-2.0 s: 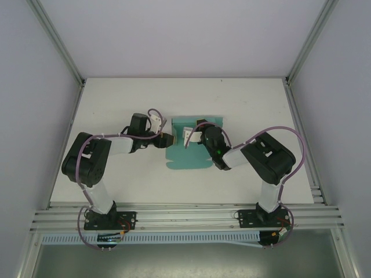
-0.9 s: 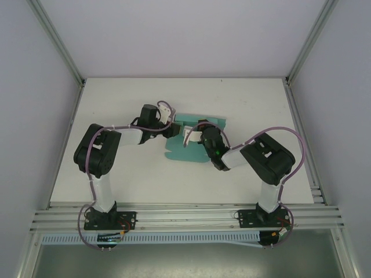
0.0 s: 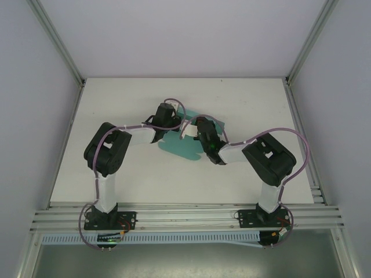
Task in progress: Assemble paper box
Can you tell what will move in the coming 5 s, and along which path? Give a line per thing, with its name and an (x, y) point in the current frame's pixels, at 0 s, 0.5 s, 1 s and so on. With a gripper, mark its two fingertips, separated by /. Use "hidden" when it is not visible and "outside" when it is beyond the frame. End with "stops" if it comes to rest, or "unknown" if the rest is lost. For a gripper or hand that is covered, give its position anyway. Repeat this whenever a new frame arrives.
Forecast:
robot's left gripper: (176, 116)/(177, 116) (175, 115)/(177, 116) (176, 118)/(181, 119) (177, 117)/(180, 117) (179, 120)/(180, 120) (184, 119)/(185, 119) (185, 122)/(186, 122) (185, 123)/(185, 123) (184, 121)/(185, 121) (184, 120)/(184, 120) (185, 116)/(185, 117)
robot's right gripper: (196, 117)/(196, 117) (196, 117)/(196, 117) (197, 117)/(197, 117) (197, 117)/(197, 117) (197, 123)/(204, 112) (209, 129)/(226, 117) (206, 127)/(218, 118) (207, 127)/(210, 124) (207, 125)/(207, 124) (205, 128)/(206, 127) (208, 125)/(209, 125)

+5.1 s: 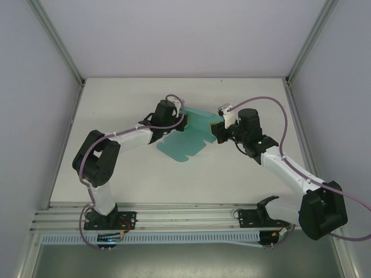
teal paper box: (189, 132) (187, 133) (185, 134) (184, 134) (183, 134) (182, 134) (184, 135) (186, 135) (183, 130) (183, 127) (186, 124)
robot's left gripper: (184, 115)/(184, 116) (181, 114)/(182, 114) (173, 118)/(174, 119) (170, 118)/(170, 118) (172, 118)/(172, 118) (172, 118)/(172, 119) (173, 119)/(173, 119) (175, 119)/(176, 119) (171, 115)/(172, 115) stops
robot's right gripper: (209, 124)/(209, 124) (207, 126)/(211, 123) (213, 117)/(226, 110) (205, 118)/(217, 112) (194, 120)/(211, 114) (197, 118)/(218, 117) (220, 133)/(241, 133) (219, 142)/(239, 141) (209, 131)/(229, 129) (209, 126)/(229, 126) (209, 122)/(228, 122)

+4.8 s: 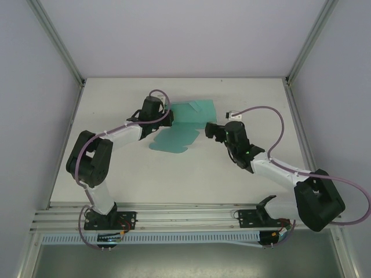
teal paper box: (184, 124) (189, 125) (193, 124) (194, 123) (194, 121) (192, 124) (189, 126) (186, 128) (185, 130) stops
robot's left gripper: (172, 114)/(173, 114) (178, 118)/(178, 118) (182, 119)/(183, 119) (183, 119)/(184, 119) (184, 117)/(184, 117) (184, 115)/(185, 115) (178, 118)/(178, 118) stops
robot's right gripper: (208, 123)/(227, 123) (212, 130)/(230, 129) (209, 138)/(226, 133) (212, 133)/(231, 128) (211, 125)/(230, 119) (210, 121)/(229, 114) (202, 123)/(221, 116) (202, 123)/(223, 116) (225, 127)/(247, 122) (233, 125)/(255, 121) (210, 132)/(225, 124)

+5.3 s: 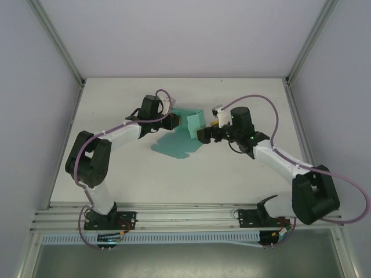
teal paper box: (181, 131) (181, 129) (184, 128) (185, 130) (184, 131) (185, 129) (191, 129) (195, 125) stops
robot's left gripper: (179, 118)/(180, 118) (173, 116)/(173, 116) (170, 115)/(171, 115) (171, 118)/(171, 119) (170, 120)/(171, 121) (172, 119)/(172, 119) (175, 120)/(175, 120) (181, 116)/(182, 116) (179, 116)/(180, 116) (180, 115)/(180, 115) (177, 117)/(178, 117)
robot's right gripper: (196, 131)/(209, 122) (192, 123)/(202, 119) (193, 121)/(200, 119) (194, 124)/(202, 121) (192, 126)/(200, 123) (193, 123)/(200, 121) (203, 120)/(204, 120) (213, 114)/(214, 114) (207, 113)/(212, 113) (204, 109)/(211, 108) (206, 109)/(207, 109)

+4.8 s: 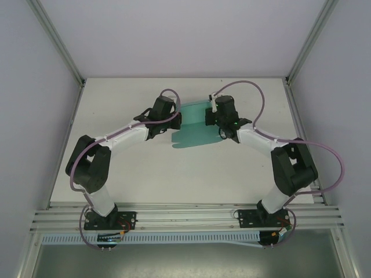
teal paper box: (195, 125) (195, 123) (197, 121) (198, 123) (195, 125) (191, 125) (192, 126) (181, 146) stops
robot's left gripper: (179, 116)/(179, 116) (176, 114)/(177, 114) (179, 112)/(180, 112) (179, 113)/(180, 113) (175, 115)/(176, 115) (172, 113)/(173, 113) (176, 112)/(177, 112) (175, 129)/(175, 129) (176, 131)/(176, 131) (180, 123)/(185, 131) (177, 103)/(191, 116)
robot's right gripper: (207, 109)/(208, 109) (208, 107)/(208, 107) (211, 104)/(212, 104) (211, 106)/(212, 106) (205, 108)/(214, 105) (197, 109)/(214, 106) (214, 111)/(233, 110) (237, 129)/(257, 130) (237, 132)/(258, 134) (235, 137)/(256, 138) (218, 136)/(236, 132)

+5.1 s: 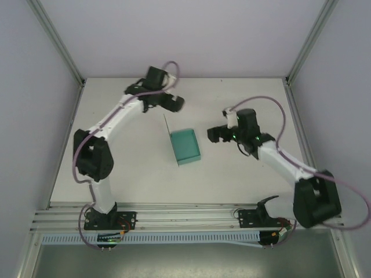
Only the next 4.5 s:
teal paper box: (184, 146) (184, 146) (184, 145) (183, 135) (183, 128) (184, 127) (184, 127) (184, 126) (184, 121) (183, 114)
robot's left gripper: (161, 92)/(179, 101) (131, 126)/(150, 123) (126, 130)/(145, 126) (119, 123)/(139, 118) (132, 117)/(151, 116) (148, 108)/(162, 117) (160, 109)/(168, 119) (167, 115)/(167, 115) (169, 108)/(169, 109) (169, 101)/(170, 101)
robot's right gripper: (208, 130)/(225, 123) (182, 130)/(185, 117) (178, 134)/(179, 130) (192, 133)/(192, 132) (194, 138)/(199, 138) (194, 123)/(213, 116) (193, 117)/(200, 103) (199, 117)/(200, 114) (201, 109)/(202, 109) (197, 105)/(197, 105)

